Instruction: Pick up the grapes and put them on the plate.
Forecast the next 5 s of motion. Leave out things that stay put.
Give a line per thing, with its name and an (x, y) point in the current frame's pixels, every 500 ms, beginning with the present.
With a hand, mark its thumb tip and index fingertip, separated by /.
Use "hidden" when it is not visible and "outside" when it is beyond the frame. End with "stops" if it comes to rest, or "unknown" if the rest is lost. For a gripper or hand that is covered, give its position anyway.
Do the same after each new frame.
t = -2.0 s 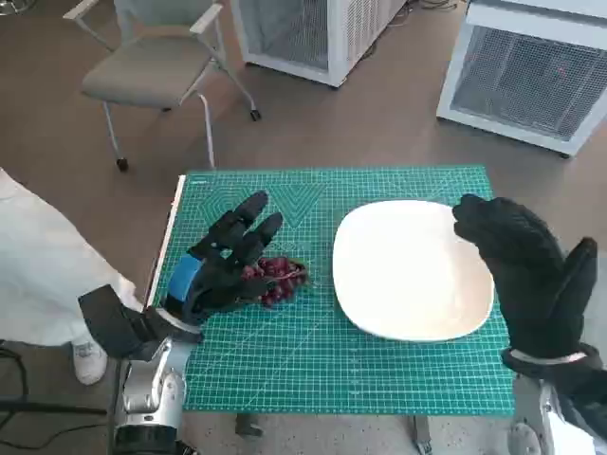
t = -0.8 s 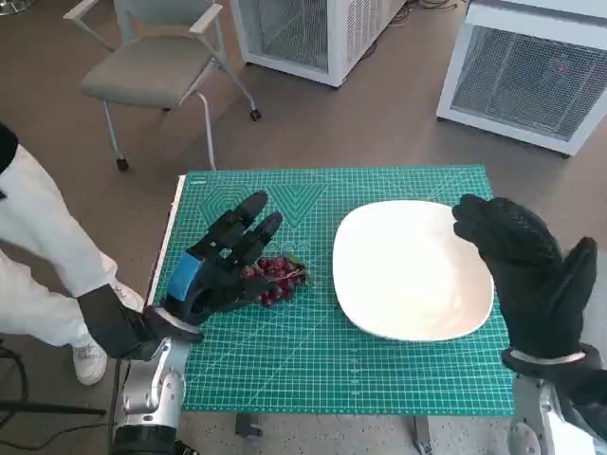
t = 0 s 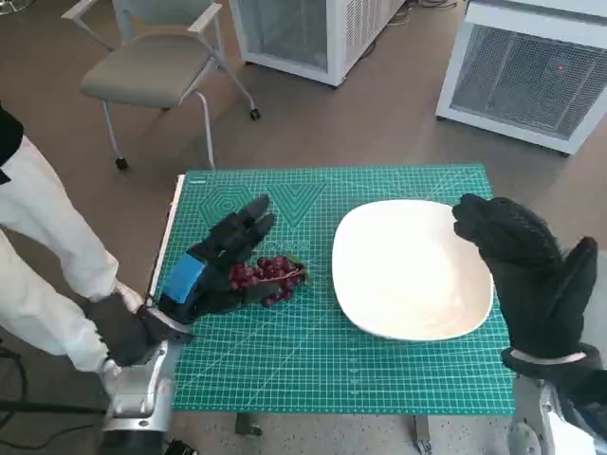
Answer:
left black-gloved robot hand: (279, 287)/(273, 217) (265, 306)/(269, 212) (272, 314)/(280, 221) (281, 311)/(289, 227) (278, 300)/(289, 234) (275, 293)/(287, 236) (273, 288)/(284, 235) (271, 283)/(281, 233) (271, 280)/(280, 236) (271, 276)/(280, 238) (271, 271)/(280, 240)

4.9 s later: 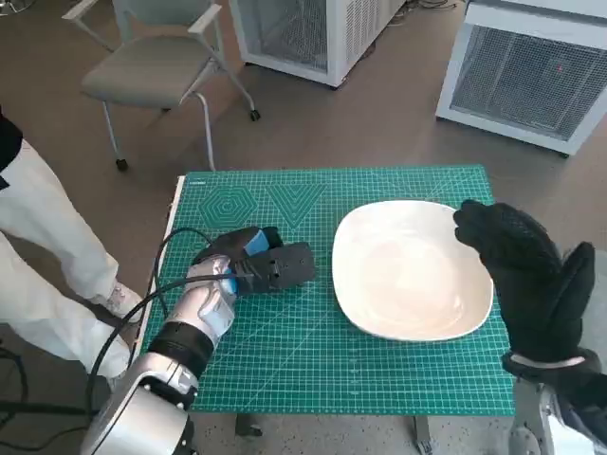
bunch of red grapes: hidden (263, 277) (258, 268) (272, 251) (281, 249) (301, 242) (385, 230) (421, 233) (426, 245) (427, 289) (427, 297)
left black-gloved robot hand: (271, 273)/(280, 241) (271, 264)/(279, 236) (277, 245)/(284, 210) (280, 239)/(288, 202) (292, 237)/(301, 199) (315, 229)/(325, 190) (410, 215)/(424, 175) (448, 219)/(466, 179) (452, 231)/(471, 188) (441, 245)/(464, 198) (434, 247)/(461, 185)
right black-gloved robot hand: (587, 245)/(468, 203) (587, 245)/(469, 202) (588, 244)/(469, 201) (587, 245)/(469, 202) (589, 246)/(470, 202) (590, 246)/(470, 202) (596, 252)/(473, 205) (604, 258)/(484, 208) stops

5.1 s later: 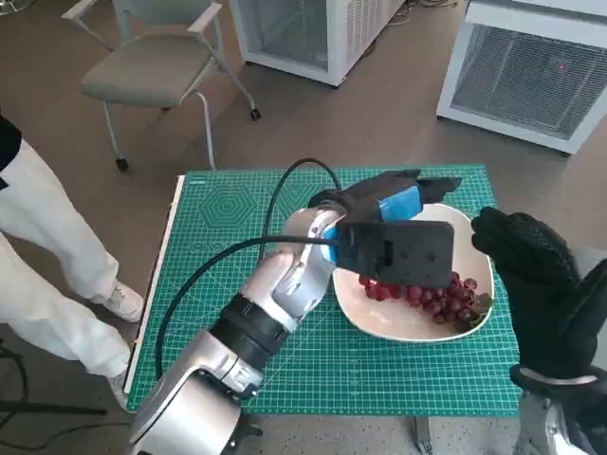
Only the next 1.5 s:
left black-gloved robot hand: (433, 246)/(461, 181) (394, 242)/(421, 156) (322, 238)/(330, 182) (295, 265)/(302, 207)

